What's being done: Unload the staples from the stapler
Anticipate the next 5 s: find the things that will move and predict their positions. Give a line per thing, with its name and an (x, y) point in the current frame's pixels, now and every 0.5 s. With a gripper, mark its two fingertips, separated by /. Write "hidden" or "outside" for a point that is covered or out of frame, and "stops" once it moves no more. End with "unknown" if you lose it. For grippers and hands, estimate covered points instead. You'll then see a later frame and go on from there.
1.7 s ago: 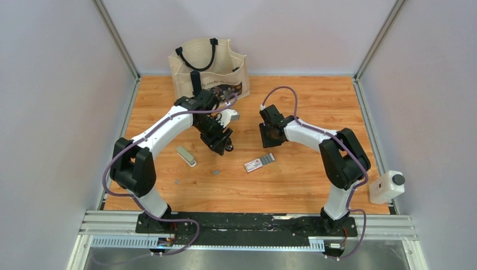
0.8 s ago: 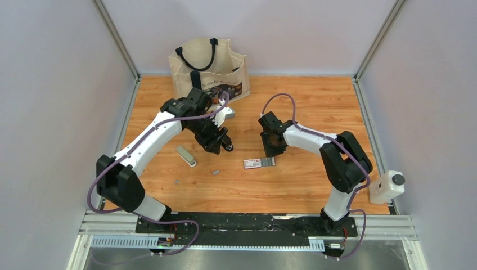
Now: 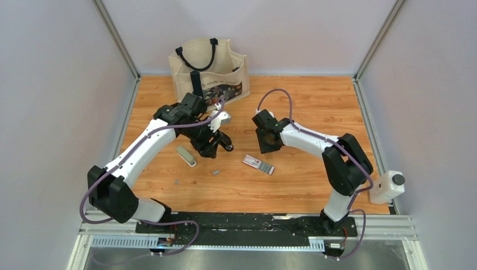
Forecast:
robot's left gripper: (209, 148)/(216, 157) (203, 146)/(210, 154) (200, 146)/(207, 155) (187, 143)/(196, 149) (179, 141)/(189, 144) stops
robot's right gripper: (264, 152)/(270, 151) (254, 155)/(259, 154) (249, 158)/(254, 157) (229, 159)/(237, 152) (223, 180)/(224, 170) (218, 179)/(218, 169) (215, 175)/(215, 169) (216, 174)/(216, 169) (219, 172)/(219, 170) (236, 153)/(238, 152) (262, 156)/(263, 156)

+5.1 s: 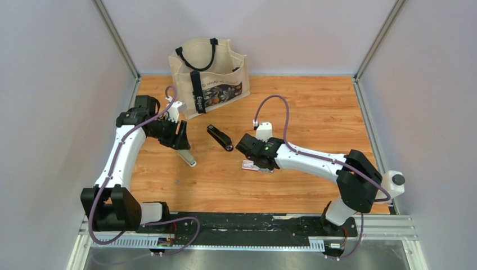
robot's left gripper: (181, 144)/(190, 147) (181, 144)/(190, 148) (182, 144)/(191, 148) (183, 145)/(192, 149) (183, 145)/(192, 149) (183, 145)/(192, 149) (183, 146)/(192, 150) (184, 148)/(193, 152) (197, 150)/(205, 155) (216, 153)/(221, 160) (228, 149)/(231, 157)
robot's right gripper: (264, 158)/(266, 158) (267, 165)/(269, 165) (266, 166)/(268, 166) (265, 166)/(267, 167) (266, 167)/(268, 167) (266, 167)/(268, 167) (266, 166)/(268, 167) (263, 166)/(268, 167) (273, 161)/(276, 162) (278, 167)/(279, 167) (274, 168)/(275, 169)

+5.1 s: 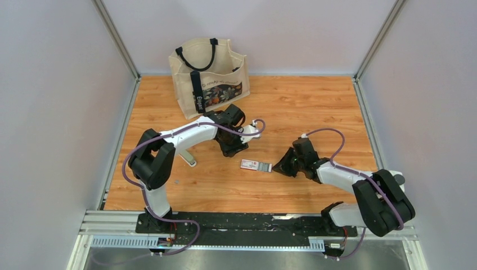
robot's left gripper: (230, 148)/(233, 156) (234, 151)/(236, 159) (236, 153)/(237, 161) (237, 155)/(238, 163) stops
robot's right gripper: (273, 168)/(274, 169) (274, 168)/(275, 168) (273, 166)/(274, 168) (272, 166)/(273, 167) (272, 165)/(272, 166) (271, 165)/(271, 166) (269, 166)/(269, 166) (267, 165)/(267, 165) (264, 165)/(264, 165) (259, 164)/(259, 165) (258, 164)/(258, 164)

